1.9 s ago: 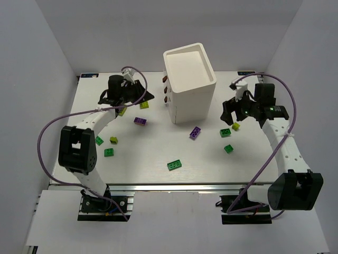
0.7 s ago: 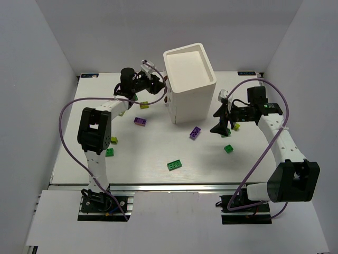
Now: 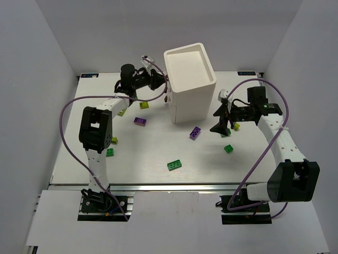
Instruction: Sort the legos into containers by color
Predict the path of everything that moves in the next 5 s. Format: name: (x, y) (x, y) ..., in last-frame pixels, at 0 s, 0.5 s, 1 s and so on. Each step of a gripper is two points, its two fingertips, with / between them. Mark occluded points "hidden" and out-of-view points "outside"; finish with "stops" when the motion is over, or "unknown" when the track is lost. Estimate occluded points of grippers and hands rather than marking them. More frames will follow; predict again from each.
white drawer with brown handle: (184, 76) (178, 77) (173, 78) stops
purple lego brick: (195, 133) (195, 133) (195, 133) (195, 133) (195, 133) (195, 133) (195, 133) (196, 137) (180, 109) (163, 80) (161, 73)
robot's left gripper: (165, 77)/(167, 79) (164, 79)/(164, 79) (152, 81)/(153, 81) (138, 76)/(150, 82) (124, 91)/(138, 92) (122, 119)/(136, 116) (122, 124)/(136, 121) (124, 127)/(137, 124) (128, 128)/(141, 125) (129, 126)/(142, 122) (132, 123)/(143, 117)
robot's right gripper: (210, 129)/(213, 115) (210, 131)/(213, 117) (210, 132)/(214, 118) (211, 136)/(215, 121) (209, 152)/(206, 136) (202, 137)/(195, 123) (198, 138)/(190, 128) (200, 142)/(196, 137) (176, 102)/(175, 95) (161, 84)/(164, 79) (160, 74)/(165, 69)

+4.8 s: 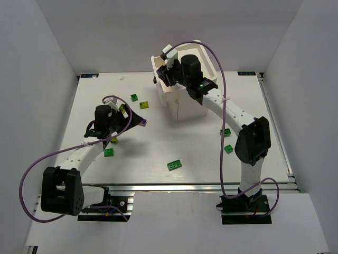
purple lego brick: (161, 73) hidden hidden (167, 84) (167, 84) (167, 84) (167, 84) (168, 84) (171, 85) stops
purple lego brick: (140, 122) (140, 122) (140, 122) (140, 122) (141, 121) (142, 114) (148, 61) (163, 71) (165, 77) stops
robot's left gripper: (131, 124)/(142, 119) (132, 123)/(143, 115) (136, 121)/(145, 112) (139, 127)/(148, 117) (139, 124)/(148, 115) (140, 119)/(144, 115) (150, 64)/(154, 61) (160, 70)/(167, 66) (158, 66)/(161, 64) (147, 68)/(147, 68) (153, 78)/(156, 76)
robot's right gripper: (159, 76)/(164, 71) (159, 76)/(166, 71) (158, 78)/(166, 71) (179, 85)/(187, 75) (188, 92)/(197, 82) (192, 93)/(201, 84) (197, 96)/(197, 96) (197, 96)/(198, 95) (197, 97)/(199, 95) (196, 94)/(197, 93) (196, 93)/(197, 92)

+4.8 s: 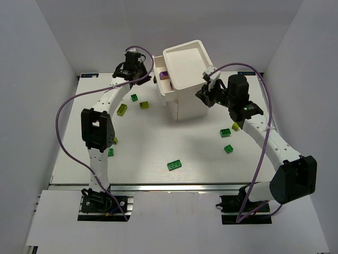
white drawer with brown handle: (173, 76) (180, 75) (185, 74) stops
white drawer with brown handle: (184, 85) (184, 85) (184, 85) (184, 85) (184, 85) (184, 85) (184, 85) (184, 85) (182, 85) (174, 87) (174, 87)
robot's left gripper: (149, 79)/(149, 79) (156, 77)/(162, 74) (161, 76)/(167, 73) (154, 92)/(160, 88) (161, 86)/(166, 86) (160, 89)/(166, 94) (162, 85)/(168, 91) (168, 87)/(169, 88) (163, 88)/(163, 88) (155, 88)/(158, 90) (140, 85)/(148, 88)
robot's right gripper: (196, 94)/(197, 92) (197, 93)/(198, 92) (197, 93)/(198, 92) (197, 93)/(198, 92) (197, 93)/(198, 92) (198, 93)/(199, 92) (198, 91)/(199, 90) (198, 91)/(200, 90) (198, 91)/(200, 90) (197, 92)/(200, 89) (191, 124)/(191, 106)

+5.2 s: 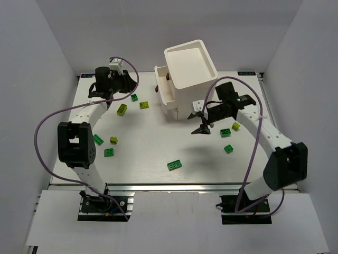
long green lego brick: (174, 165) (174, 165) (174, 165) (173, 162) hidden hidden hidden hidden hidden (172, 96) (172, 96)
long green lego brick: (98, 140) (98, 140) (98, 140) (98, 140) (98, 140) (98, 140) hidden hidden hidden (98, 140) (103, 126)
robot's left gripper: (134, 84)/(137, 84) (111, 110)/(124, 102) (92, 127)/(106, 114) (90, 138)/(101, 125) (92, 142)/(100, 130) (93, 150)/(101, 138) (92, 154)/(102, 141) (92, 154)/(102, 142) (92, 152)/(102, 141) (94, 145)/(101, 138) (98, 138)/(102, 134)
robot's right gripper: (190, 133)/(187, 120) (183, 159)/(173, 145) (176, 170)/(170, 157) (170, 164)/(169, 159) (148, 102)/(151, 96) (161, 94)/(166, 91) (163, 91)/(168, 88) (158, 88)/(167, 82) (157, 104)/(158, 98) (166, 114)/(168, 105) (170, 113)/(173, 104)

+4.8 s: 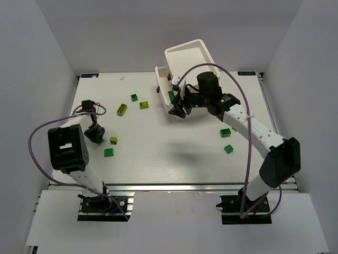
long green lego brick: (98, 139) (110, 110) (156, 80) (163, 86) (166, 91) stops
green lego brick: (226, 133) (226, 133) (226, 133) (226, 133) (226, 133) (226, 133) (226, 133) (226, 133) (226, 134) (215, 126) (185, 117)
robot's left gripper: (96, 141)/(100, 138) (110, 112)/(114, 108) (154, 83)/(157, 80) (166, 85)/(171, 81) (164, 78)/(170, 73) (140, 95)/(146, 91) (123, 137)/(135, 129) (118, 143)/(131, 134) (117, 145)/(130, 136) (117, 147)/(130, 137) (116, 148)/(129, 139)
robot's right gripper: (168, 112)/(171, 103) (175, 106)/(179, 98) (182, 94)/(184, 92) (185, 95)/(190, 90) (187, 105)/(195, 92) (211, 130)/(217, 119) (226, 138)/(225, 123) (227, 133)/(223, 121) (226, 135)/(223, 130) (223, 128)/(221, 123) (184, 118)/(181, 112)

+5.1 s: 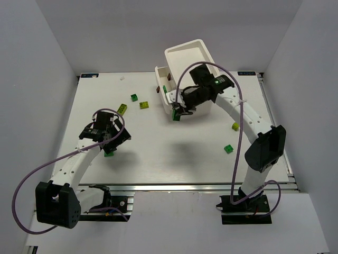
green lego brick: (176, 115) hidden hidden hidden (169, 98) stops
green lego brick: (109, 152) (109, 152) (109, 152) (109, 152) (109, 152) (109, 152) (109, 152) (110, 152) (117, 128) (145, 85) (166, 79)
robot's left gripper: (116, 148)/(129, 138) (116, 150)/(129, 140) (116, 150)/(129, 140) (115, 150)/(128, 140) (117, 149)/(127, 141) (115, 153)/(124, 141) (106, 159)/(113, 145) (106, 154)/(108, 148) (111, 132)/(114, 126) (144, 83)/(148, 79) (164, 76)/(168, 74)
robot's right gripper: (175, 116)/(173, 109) (162, 96)/(162, 90) (166, 90)/(164, 84) (168, 96)/(163, 86) (164, 82)/(164, 82) (160, 107)/(161, 91) (165, 112)/(166, 96) (171, 105)/(174, 90) (187, 93)/(187, 91) (199, 89)/(199, 89) (204, 91)/(205, 90)

